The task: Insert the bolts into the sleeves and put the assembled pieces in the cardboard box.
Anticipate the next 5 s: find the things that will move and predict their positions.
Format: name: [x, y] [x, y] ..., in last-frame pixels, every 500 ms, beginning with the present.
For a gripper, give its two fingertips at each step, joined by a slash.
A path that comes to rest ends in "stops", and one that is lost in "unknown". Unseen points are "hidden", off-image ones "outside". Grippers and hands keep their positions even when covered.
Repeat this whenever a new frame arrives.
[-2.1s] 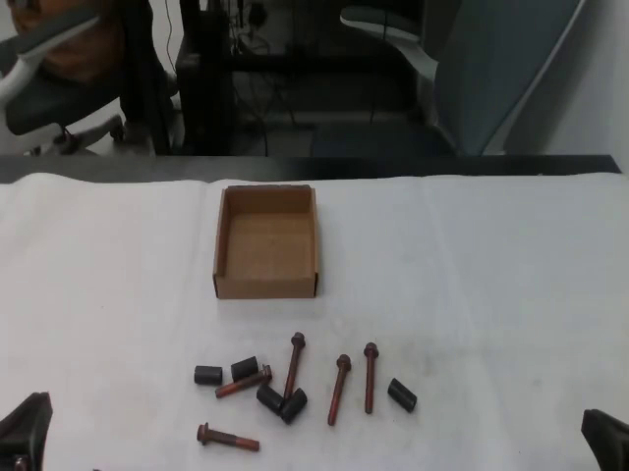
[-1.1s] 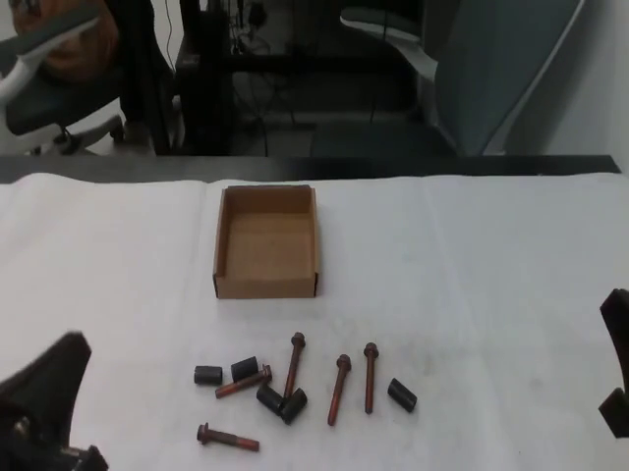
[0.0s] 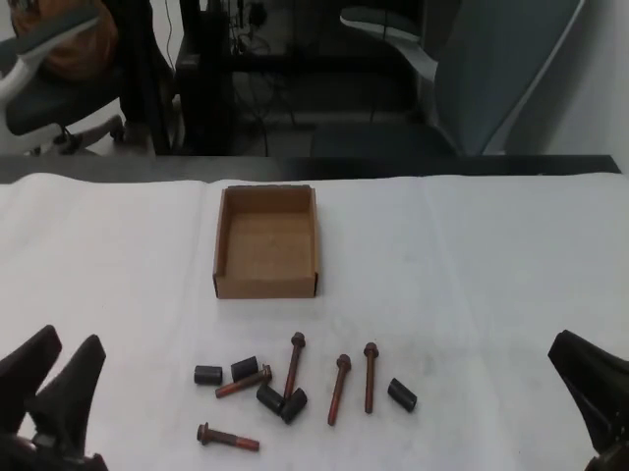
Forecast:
rusty bolt: [228, 439] [228, 439] [228, 439] [228, 439] [228, 439] [228, 439] [228, 439] [228, 439] [228, 439] [231, 432] [246, 420]
left gripper: [51, 329]/[96, 339] [76, 347]/[121, 361] [101, 365]/[146, 383] [101, 365]/[146, 383] [101, 365]/[146, 383] [172, 391]/[181, 409] [255, 344]/[265, 368] [243, 397]/[239, 431] [220, 413]/[210, 445] [217, 417]/[209, 435] [235, 398]/[226, 411]
right gripper: [551, 352]/[565, 333] [476, 352]/[499, 347] [401, 351]/[432, 361] [397, 377]/[429, 384] [395, 377]/[425, 392] [395, 381]/[413, 392] [411, 369]/[430, 383] [422, 352]/[440, 368] [412, 349]/[430, 367] [408, 350]/[426, 368] [409, 335]/[426, 353]

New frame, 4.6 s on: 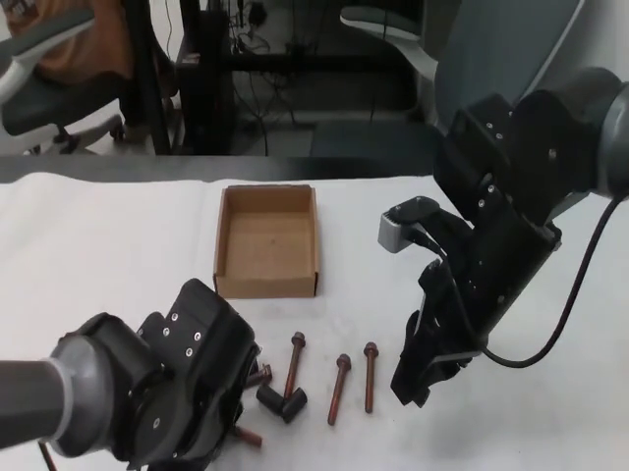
black sleeve: hidden hidden [389, 226] [330, 312] [291, 370] [288, 355] [285, 366] [280, 379] [286, 377] [291, 375] [327, 233]
rusty bolt: [232, 431] [250, 417] [195, 198] [207, 218] [253, 270] [257, 285] [262, 304] [270, 325] [280, 349] [291, 373] [327, 230]
left gripper: [217, 418]/[210, 432] [239, 392]/[230, 405] [175, 149]/[193, 167] [178, 153]/[209, 179] [226, 210]/[253, 238] [229, 224]/[257, 249] [238, 243]/[262, 272] [248, 263]/[272, 307] [256, 289]/[286, 362] [263, 314]/[300, 417] [210, 343]/[224, 375]
right gripper: [408, 350]/[426, 368] [410, 332]/[427, 349] [383, 240]/[391, 213] [318, 326]/[336, 294] [278, 381]/[301, 352] [274, 366]/[296, 336] [269, 377]/[292, 346] [265, 389]/[289, 359] [270, 387]/[297, 358] [276, 384]/[305, 357] [316, 236]/[338, 223]

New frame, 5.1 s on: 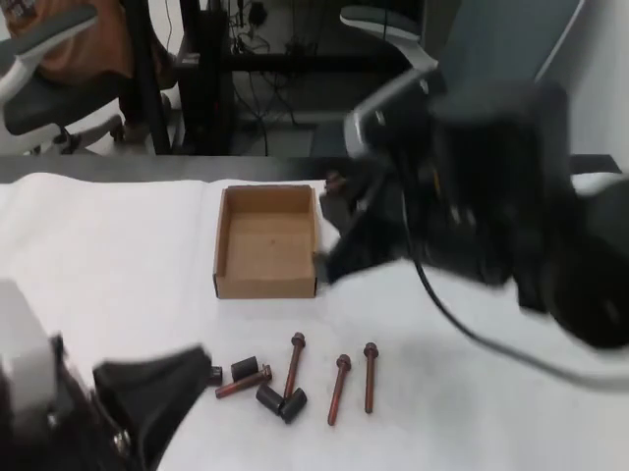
black sleeve: [334, 204] hidden [278, 265] [278, 265] [278, 265] [278, 265] [278, 265] [278, 265] [278, 265] hidden hidden
rusty bolt: [334, 201] [282, 228] [265, 249] [268, 251] [268, 251] [268, 251] [268, 251] [268, 251] [268, 251] hidden hidden
black sleeve: [208, 375] [208, 375] hidden [208, 375] [208, 375] hidden [164, 199] [174, 276] [184, 354] [217, 351] [257, 328]
rusty bolt: [371, 378] [371, 378] [371, 378] [371, 378] [371, 378] [371, 378] [371, 378] [352, 314] [334, 251] [307, 249] [277, 262]
left gripper: [200, 349]/[208, 367] [195, 405]/[216, 424] [197, 404]/[210, 431] [206, 363]/[193, 402] [215, 361]/[209, 392] [216, 322]/[215, 345] [157, 191]/[176, 217] [166, 269]/[187, 294] [175, 347]/[198, 370] [208, 343]/[230, 366] [248, 320]/[268, 341]
right gripper: [324, 206]/[345, 196] [271, 212]/[291, 210] [251, 230]/[282, 227] [262, 188]/[302, 175] [309, 164]/[349, 157] [372, 275]/[410, 277] [358, 365]/[379, 367] [342, 301]/[362, 296] [326, 237]/[345, 224] [296, 230]/[315, 216] [262, 238]/[283, 223]

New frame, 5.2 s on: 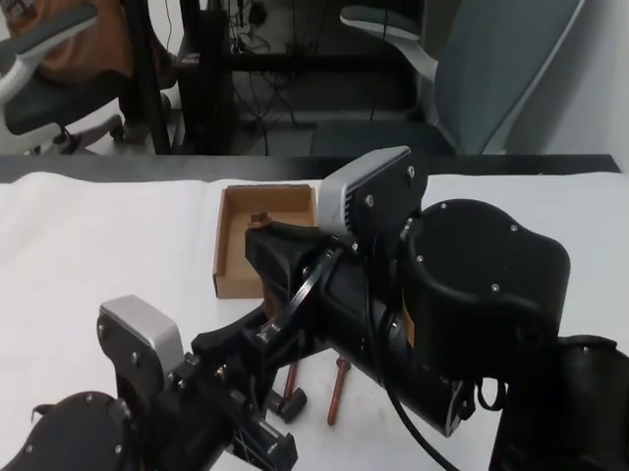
black sleeve: [272, 319] [274, 319] [273, 315] [253, 292] [232, 233] [221, 148] [244, 158] [276, 214] [284, 236] [284, 236] hidden
rusty bolt: [265, 267] [262, 262] [265, 262] [251, 272] [233, 239] [223, 156] [245, 167] [270, 222] [280, 240] [280, 240] hidden
left gripper: [263, 310]/[283, 331] [266, 312]/[285, 331] [264, 307]/[283, 327] [242, 288]/[265, 299] [219, 231]/[244, 236] [210, 146]/[233, 150] [230, 151]/[254, 155] [235, 168]/[269, 176] [196, 137]/[223, 156] [235, 195]/[262, 202] [332, 348]/[360, 336]
right gripper: [249, 241]/[270, 226] [244, 235]/[268, 220] [246, 236]/[270, 220] [243, 265]/[281, 232] [264, 303]/[307, 264] [315, 353]/[346, 331] [316, 408]/[342, 413] [292, 405]/[321, 407] [299, 415]/[316, 397] [353, 349]/[371, 342] [468, 221]/[488, 213]

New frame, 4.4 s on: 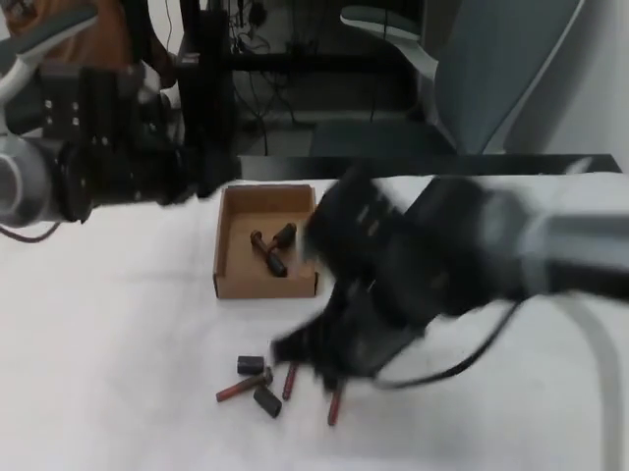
black sleeve: hidden hidden hidden hidden hidden [452, 345] [330, 429] [261, 406] [256, 388] [280, 346] [318, 285]
rusty bolt: [338, 390] [338, 390] [338, 390] [338, 390] [349, 380] [288, 318] [241, 310] [241, 318] [246, 328] [276, 326] [318, 294]
left gripper: [211, 157]/[237, 169] [332, 345]/[361, 333] [333, 359]/[356, 351] [334, 372]/[352, 370] [346, 363]/[361, 364] [279, 264]/[301, 283] [223, 245]/[248, 263] [222, 254]/[247, 272] [229, 265]/[253, 285] [232, 265]/[274, 316] [231, 288]/[278, 357]
right gripper: [325, 381]/[343, 374] [464, 224]/[485, 216] [484, 212]/[504, 204] [504, 200]/[524, 192] [507, 172]/[526, 160] [455, 321]/[472, 292] [321, 444]/[340, 412] [250, 423]/[271, 392] [244, 404]/[266, 370] [269, 355]/[293, 329] [308, 289]/[331, 270]

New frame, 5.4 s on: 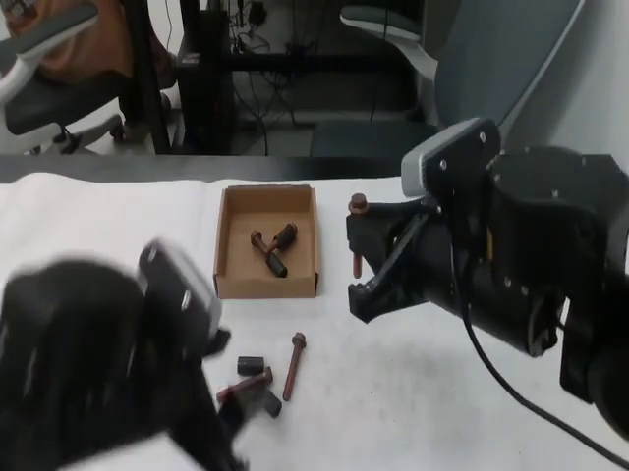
black sleeve: [358, 222] [322, 227] [285, 232] [297, 236] [304, 249] [305, 261] [305, 263] [305, 263] hidden [305, 263] hidden
rusty bolt: [358, 235] [322, 238] [286, 241] [298, 243] [304, 250] [305, 257] [305, 260] [305, 260] hidden [305, 260] hidden
black sleeve: [251, 365] [251, 365] [251, 365] [251, 365] [252, 372] [254, 354] [246, 293] [204, 233] [151, 215] [199, 320] [248, 338]
rusty bolt: [294, 366] [294, 366] [294, 366] [294, 366] [294, 366] [294, 366] [294, 366] [296, 366] [300, 340] [289, 239] [260, 245]
left gripper: [224, 339]/[258, 397] [232, 345]/[247, 389] [240, 352]/[236, 380] [245, 348]/[252, 373] [251, 359]/[254, 383] [255, 344]/[254, 366] [242, 281]/[249, 301] [193, 215]/[215, 238] [138, 194]/[166, 221] [189, 303]/[212, 323] [239, 321]/[259, 339]
right gripper: [349, 228]/[370, 210] [313, 230]/[333, 220] [277, 232]/[296, 230] [287, 233]/[307, 231] [285, 238]/[316, 236] [287, 193]/[328, 189] [305, 169]/[338, 173] [308, 276]/[328, 291] [297, 321]/[315, 321] [284, 212]/[302, 208] [257, 208]/[275, 198]

